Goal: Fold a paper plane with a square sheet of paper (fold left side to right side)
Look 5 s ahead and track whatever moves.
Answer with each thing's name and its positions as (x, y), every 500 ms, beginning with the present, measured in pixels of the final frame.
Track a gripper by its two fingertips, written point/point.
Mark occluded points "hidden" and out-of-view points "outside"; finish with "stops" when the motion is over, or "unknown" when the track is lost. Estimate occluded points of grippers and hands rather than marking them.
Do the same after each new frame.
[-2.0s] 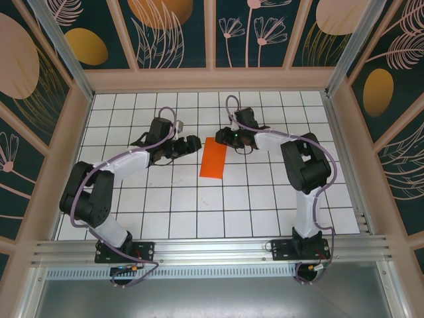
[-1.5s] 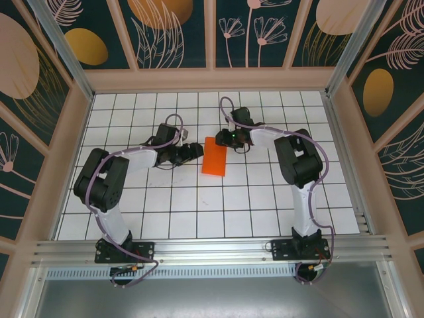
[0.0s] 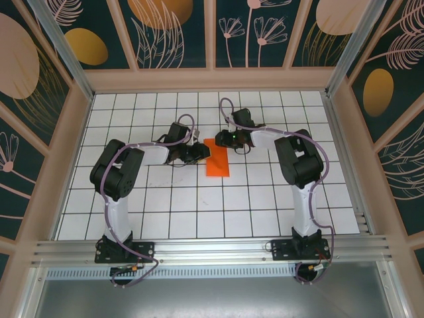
robot's left gripper: (207, 157)/(211, 155) (208, 159)/(209, 158) (209, 159)/(209, 158) (209, 159)/(209, 159) (209, 158)/(209, 158) (205, 160)/(210, 158) (199, 149)/(204, 146) (217, 145)/(221, 143) (217, 149)/(221, 148) stops
robot's right gripper: (217, 142)/(223, 143) (226, 141)/(238, 141) (212, 180)/(224, 169) (204, 183)/(215, 170) (209, 177)/(212, 172) (211, 172)/(211, 172) (210, 173)/(210, 173) (210, 172)/(210, 172) (210, 167)/(211, 167) (219, 165)/(219, 164) (223, 163)/(223, 163)

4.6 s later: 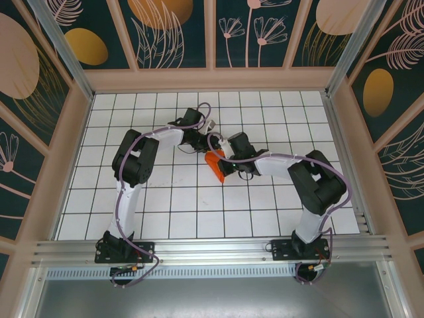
robot's left gripper: (217, 149)/(220, 148) (217, 149)/(220, 149) (217, 150)/(221, 149) (217, 150)/(221, 149) (217, 150)/(221, 148) (206, 140)/(211, 138) (211, 157)/(215, 156) (216, 160)/(219, 158) (213, 165)/(217, 164) stops
robot's right gripper: (220, 165)/(220, 165) (223, 164)/(223, 164) (223, 163)/(223, 163) (224, 163)/(224, 163) (224, 164)/(224, 164) (224, 164)/(224, 164) (224, 164)/(224, 164) (224, 164)/(224, 164) (224, 164)/(224, 164) (226, 159)/(231, 157) (216, 171)/(220, 171)

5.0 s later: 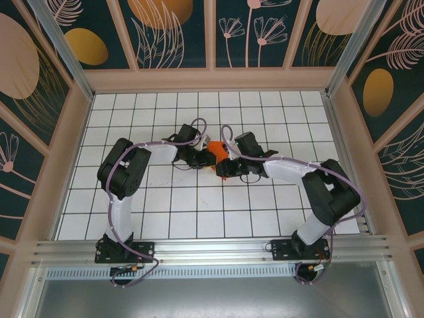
robot's left gripper: (212, 165)/(216, 164) (212, 165)/(216, 164) (212, 165)/(216, 164) (213, 165)/(216, 164) (212, 165)/(215, 164) (212, 165)/(215, 164) (212, 165)/(215, 164) (218, 167)/(220, 167) (219, 173)/(221, 172) (215, 169)/(217, 169) (207, 159)/(209, 158)
robot's right gripper: (216, 171)/(220, 171) (216, 177)/(220, 177) (218, 180)/(221, 180) (223, 185)/(224, 185) (217, 173)/(218, 173) (222, 179)/(222, 179) stops

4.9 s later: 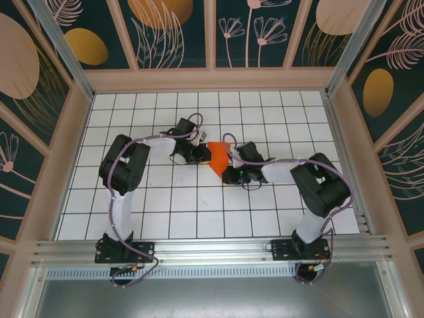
robot's left gripper: (208, 160)/(210, 160) (197, 151)/(202, 149) (190, 155)/(198, 151) (200, 159)/(208, 155) (204, 160)/(213, 156) (210, 157)/(215, 154) (212, 155)/(214, 154) (212, 155)/(214, 154) (212, 155)/(214, 154) (212, 154)/(215, 153) (210, 152)/(215, 150)
robot's right gripper: (223, 180)/(223, 180) (223, 180)/(223, 180) (224, 173)/(228, 173) (221, 165)/(225, 165) (224, 164)/(229, 164) (225, 165)/(230, 165) (218, 166)/(227, 164) (219, 172)/(229, 170) (219, 172)/(229, 170) (219, 172)/(229, 170) (223, 171)/(225, 170)

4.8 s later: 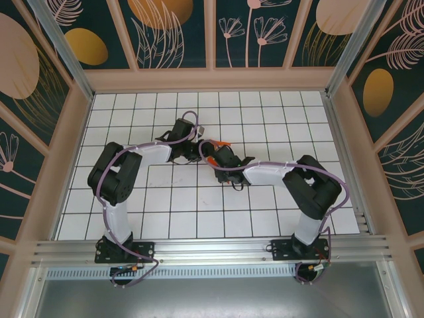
robot's left gripper: (211, 155)/(215, 153) (202, 141)/(209, 137) (207, 157)/(214, 154) (211, 160)/(218, 157) stops
robot's right gripper: (222, 172)/(226, 171) (221, 171)/(222, 171) (222, 173)/(223, 173) (223, 172)/(223, 172) (222, 172)/(223, 172) (221, 172)/(225, 173) (226, 154)/(230, 155) (224, 156)/(226, 157) (227, 159)/(227, 159) stops

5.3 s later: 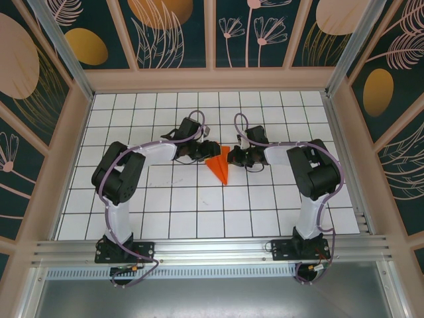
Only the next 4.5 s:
robot's right gripper: (227, 160)/(227, 160) (227, 160)/(227, 160) (227, 160)/(227, 160) (227, 160)/(227, 160) (227, 160)/(227, 160) (227, 160)/(227, 160) (225, 158)/(227, 158) (226, 151)/(230, 152) (220, 171)/(222, 172) (221, 175)/(223, 176)

